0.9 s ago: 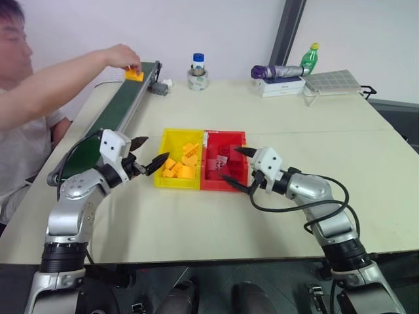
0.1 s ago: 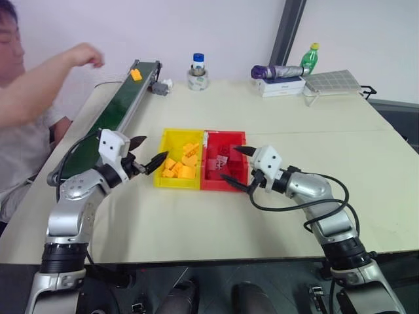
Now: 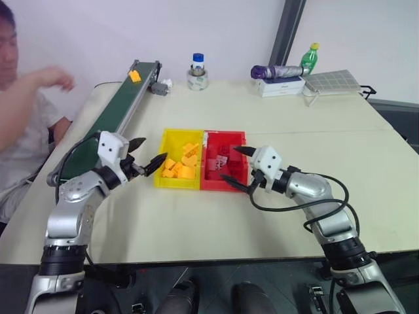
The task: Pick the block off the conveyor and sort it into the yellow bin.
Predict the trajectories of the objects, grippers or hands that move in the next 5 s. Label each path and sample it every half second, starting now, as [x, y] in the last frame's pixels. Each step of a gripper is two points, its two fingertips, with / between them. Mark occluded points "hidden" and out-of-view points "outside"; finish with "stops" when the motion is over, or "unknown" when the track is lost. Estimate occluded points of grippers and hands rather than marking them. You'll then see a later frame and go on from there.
yellow toy block: [134, 77] [130, 83] [126, 90] [121, 98] [116, 106] [110, 116] [102, 126] [95, 136] [101, 126] [182, 132] [174, 152]
left gripper: [146, 138]/[167, 153] [118, 145]/[145, 155] [90, 152]/[123, 157] [72, 154]/[108, 155] [74, 153]/[110, 151] [77, 146]/[108, 144] [81, 143]/[105, 142] [85, 140]/[103, 140] [92, 128]/[107, 124] [177, 128]/[189, 132] [161, 122]/[185, 130]
right gripper: [233, 148]/[220, 175] [232, 148]/[219, 175] [231, 148]/[218, 175] [230, 148]/[217, 175] [229, 148]/[216, 175] [224, 146]/[211, 174] [225, 146]/[212, 174] [225, 146]/[213, 173] [226, 145]/[212, 173] stops

